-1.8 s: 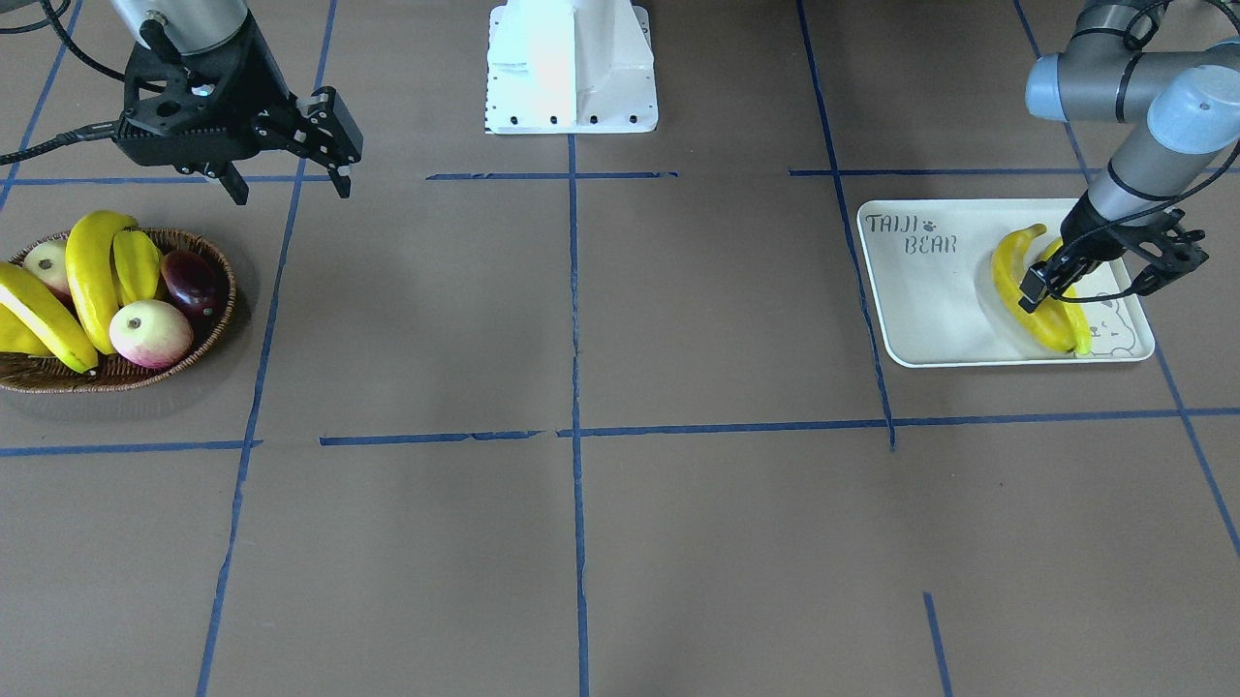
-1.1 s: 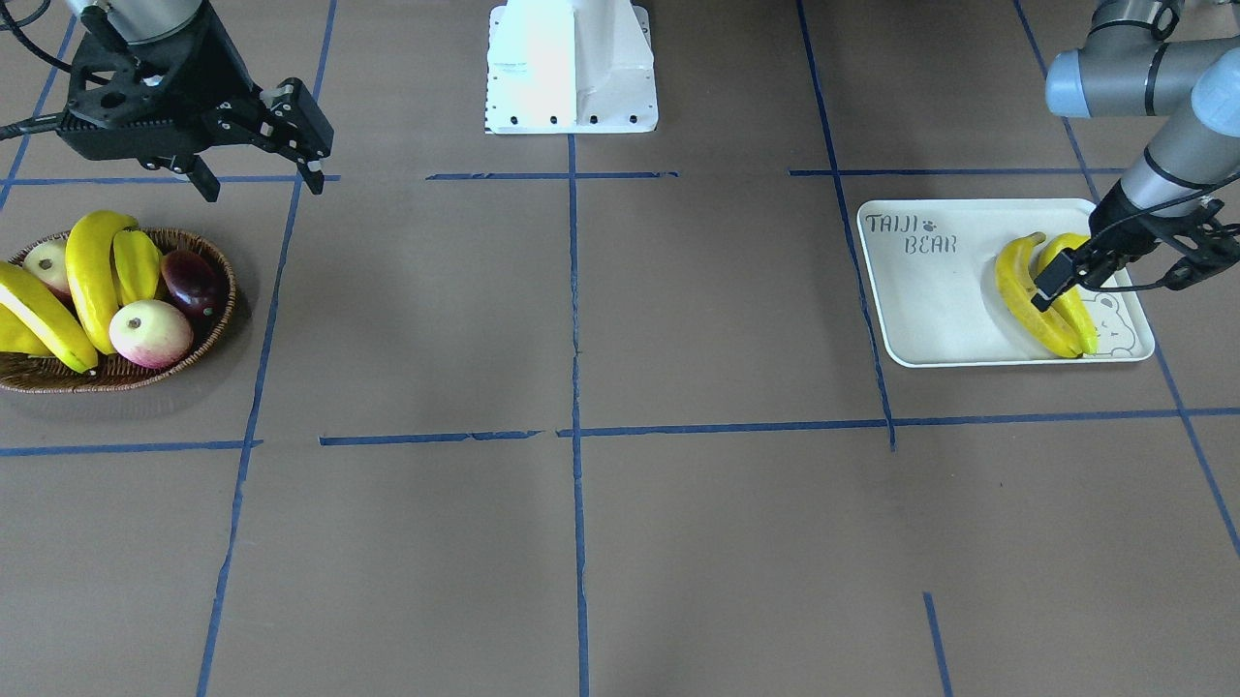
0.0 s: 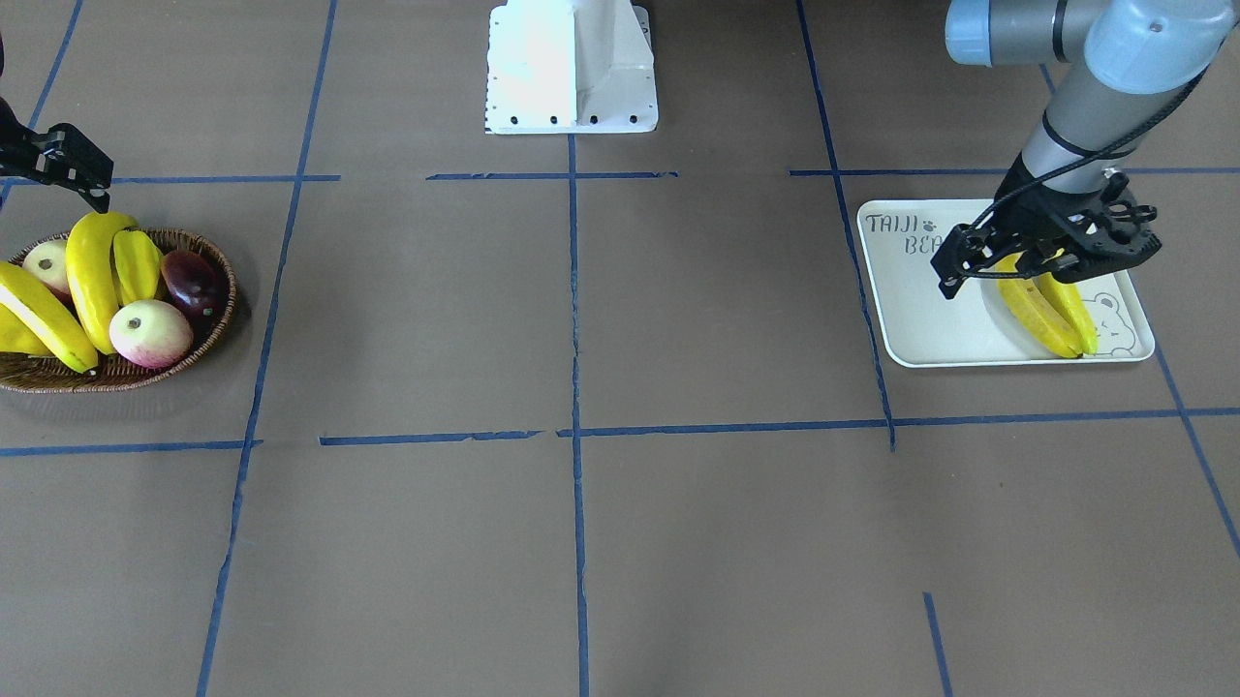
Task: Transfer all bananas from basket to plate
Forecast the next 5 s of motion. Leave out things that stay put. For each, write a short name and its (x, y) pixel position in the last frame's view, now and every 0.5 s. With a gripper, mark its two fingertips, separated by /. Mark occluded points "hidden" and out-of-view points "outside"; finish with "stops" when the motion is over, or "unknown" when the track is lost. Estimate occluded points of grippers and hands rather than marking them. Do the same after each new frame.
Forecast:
robot's left gripper: (1020, 274)/(950, 292) (962, 274)/(893, 291) (947, 276)/(877, 292) stops
robot's right gripper: (103, 206)/(5, 209) (91, 219)/outside (101, 241)/(14, 242) (94, 242)/(12, 248) (117, 237)/(41, 244) (129, 242)/(54, 247) (125, 244)/(62, 249) (120, 244)/(65, 248) (114, 246)/(73, 248) (112, 242)/(78, 244) (104, 211)/(69, 213)

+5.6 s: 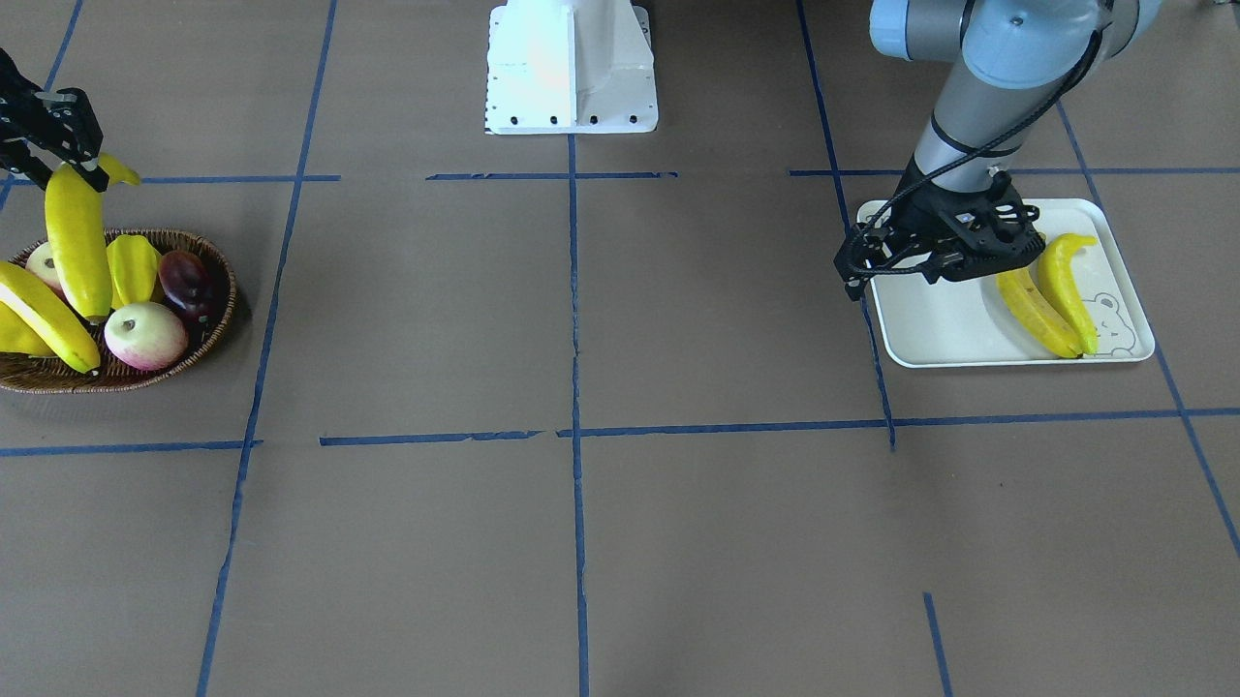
yellow banana with long stem: (79, 234) (240, 215) (341, 193) (401, 169) (458, 148) (478, 154) (492, 153) (504, 149) (515, 146) stops
robot's left gripper: (924, 278)/(854, 293) (819, 273)/(753, 281) (733, 255)/(685, 253) (670, 216)/(632, 202) (621, 185)/(583, 161) (579, 174)/(541, 151) (554, 182)/(514, 162) (546, 185)/(505, 167) (538, 180)/(497, 163) (517, 179)/(498, 172) (520, 179)/(501, 172)
robot's right gripper: (104, 186)/(65, 192) (258, 171)/(220, 182) (367, 139)/(331, 151) (425, 118)/(391, 131) (466, 98)/(433, 113) (485, 104)/(451, 119) (498, 104)/(464, 119) (514, 98)/(480, 114) (521, 94)/(487, 111) (521, 94)/(487, 110) (528, 84)/(475, 109)

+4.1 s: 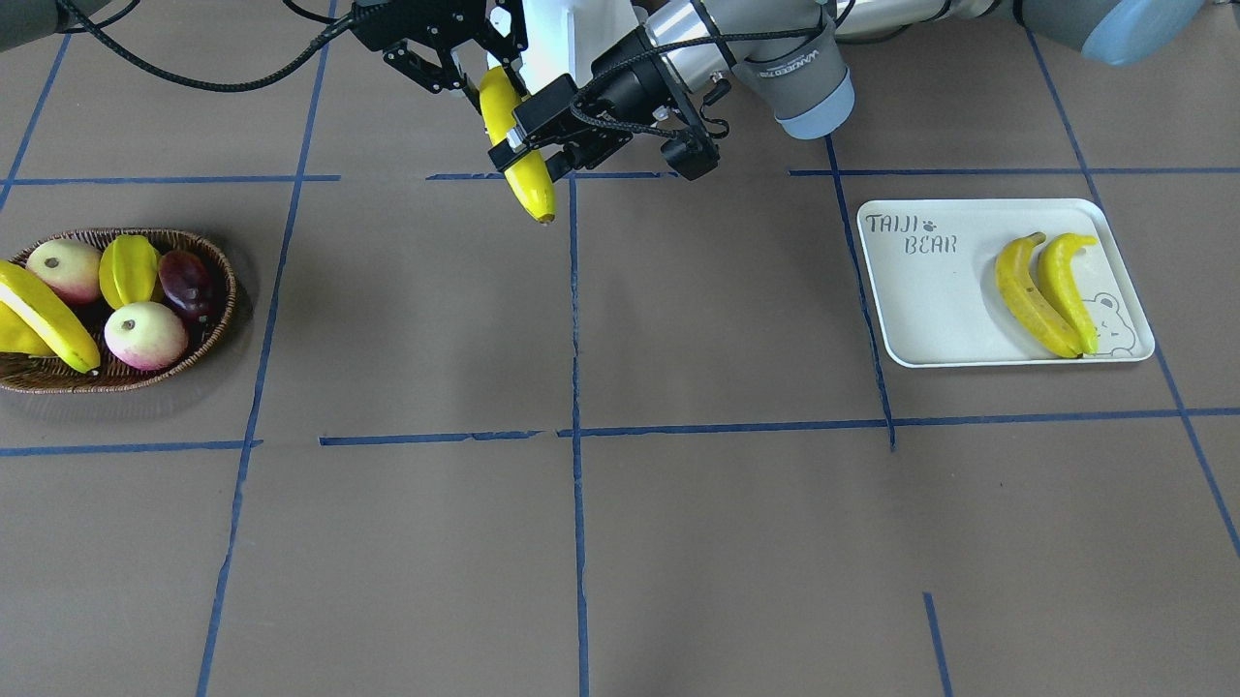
yellow banana with long stem: (517, 145) (520, 146) (522, 147) (538, 160) (655, 215) (767, 235) (873, 243) (957, 256) (970, 282) (980, 300) (979, 302)
robot's left gripper: (536, 179)/(495, 162) (517, 179)/(498, 172) (520, 179)/(501, 172) (535, 192)/(515, 185) (652, 249)/(632, 247) (801, 289)/(781, 289) (928, 272)/(907, 275) (974, 286)/(953, 295) (1005, 316)/(983, 326) (1014, 317)/(977, 334) (1019, 289)/(963, 311)
robot's right gripper: (521, 94)/(487, 110) (521, 94)/(487, 110) (531, 80)/(470, 108) (527, 58)/(451, 96) (485, 72)/(406, 103) (455, 95)/(376, 119) (440, 108)/(361, 129) (431, 115)/(351, 134) (428, 115)/(349, 134) (424, 114)/(345, 133) (371, 135)/(289, 149)

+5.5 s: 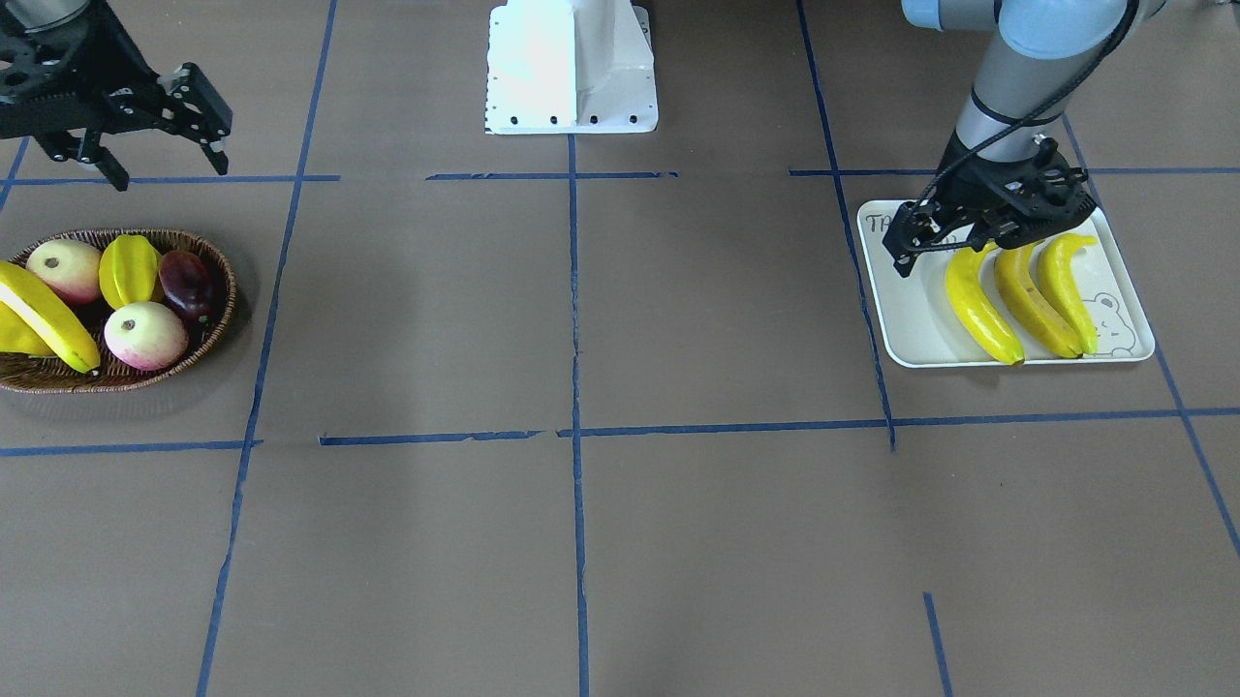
robot's left gripper: (974, 248)/(907, 271) (872, 233)/(805, 254) (816, 234)/(750, 254) stops
robot's right gripper: (227, 170)/(136, 184) (85, 204)/outside (28, 238)/outside (12, 249)/outside outside outside (23, 257)/outside (27, 256)/outside (18, 271)/outside (13, 275)/outside outside

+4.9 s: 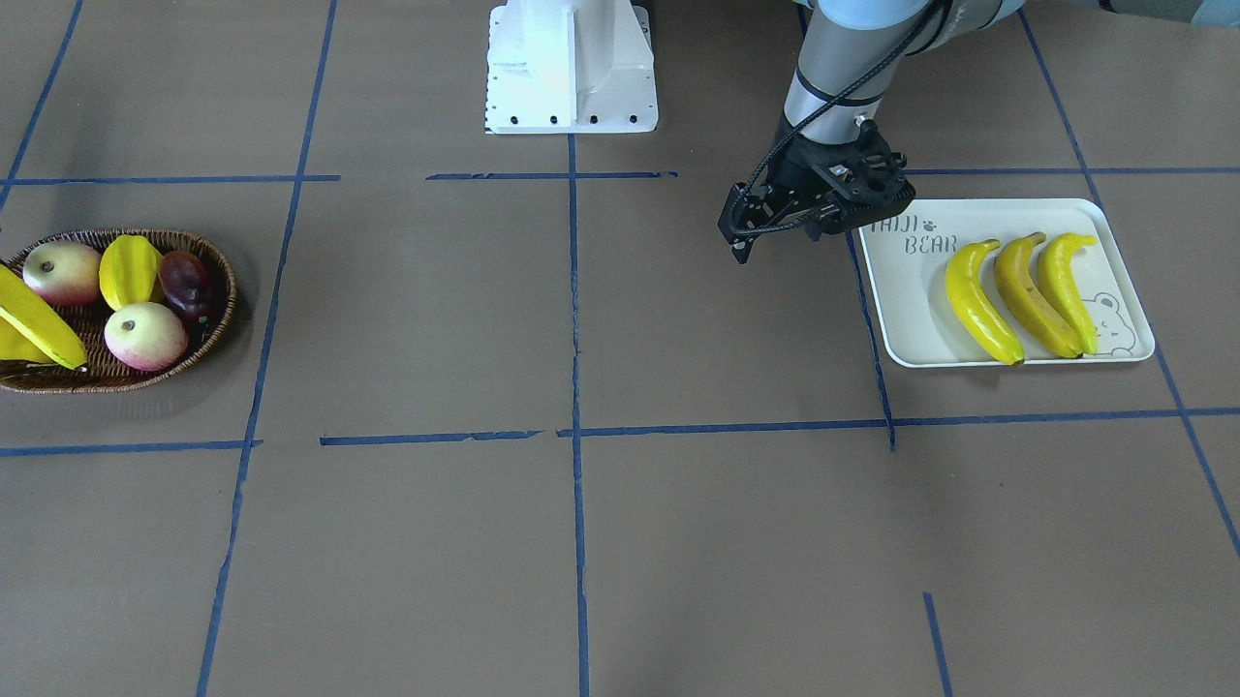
yellow banana with dark tip: (33, 318) (12, 333) (25, 357) (138, 331) (283, 287) (410, 245) (468, 216) (485, 204) (502, 191) (510, 186) (512, 186)
robot's left gripper: (809, 236)/(742, 256) (805, 235)/(738, 254) (785, 234)/(718, 250) (719, 228)/(659, 236) (655, 218)/(608, 215) (590, 203)/(547, 192) (567, 208)/(523, 198) (556, 213)/(511, 204) (551, 213)/(505, 205) (540, 205)/(495, 199) (525, 211)/(500, 208)
robot's right gripper: (1, 264)/outside outside (9, 287)/outside (158, 276)/(128, 292) (305, 222)/(277, 238) (422, 183)/(395, 201) (473, 151)/(446, 169) (500, 132)/(473, 151) (505, 127)/(479, 146) stops

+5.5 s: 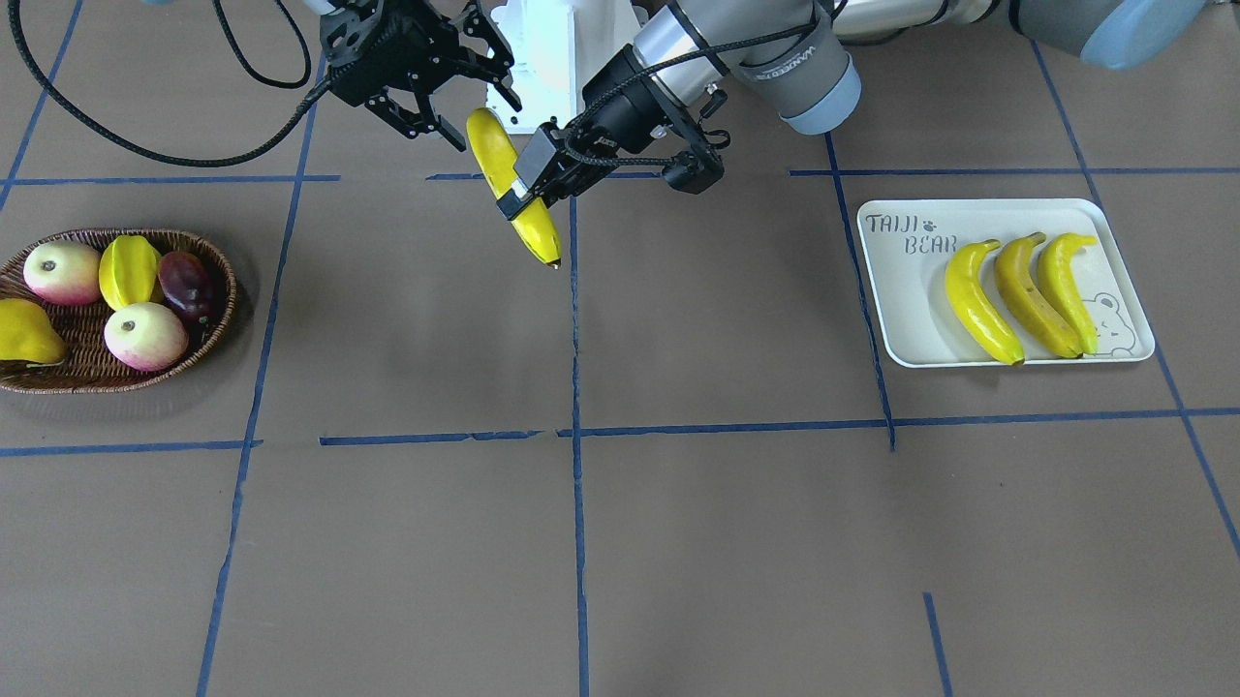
yellow banana with dark tip: (513, 186) (548, 207) (609, 224) (730, 235) (851, 245) (911, 255) (936, 269) (933, 291) stops
robot's left gripper: (523, 213)/(504, 211) (533, 219)/(514, 217) (618, 250)/(595, 254) (750, 240)/(724, 247) (877, 267)/(851, 279) (944, 272)/(919, 285) (957, 287)/(933, 300) (966, 290)/(927, 312) (991, 285)/(930, 315) (1093, 291)/(1018, 311) (1220, 261)/(1139, 270)
robot's right gripper: (516, 111)/(469, 146) (512, 89)/(446, 136) (475, 96)/(403, 134) (412, 141)/(337, 169) (319, 184)/(239, 203) (273, 198)/(191, 215) (270, 200)/(187, 217) (270, 199)/(187, 216) (250, 204)/(166, 220) (103, 239)/(7, 257) outside

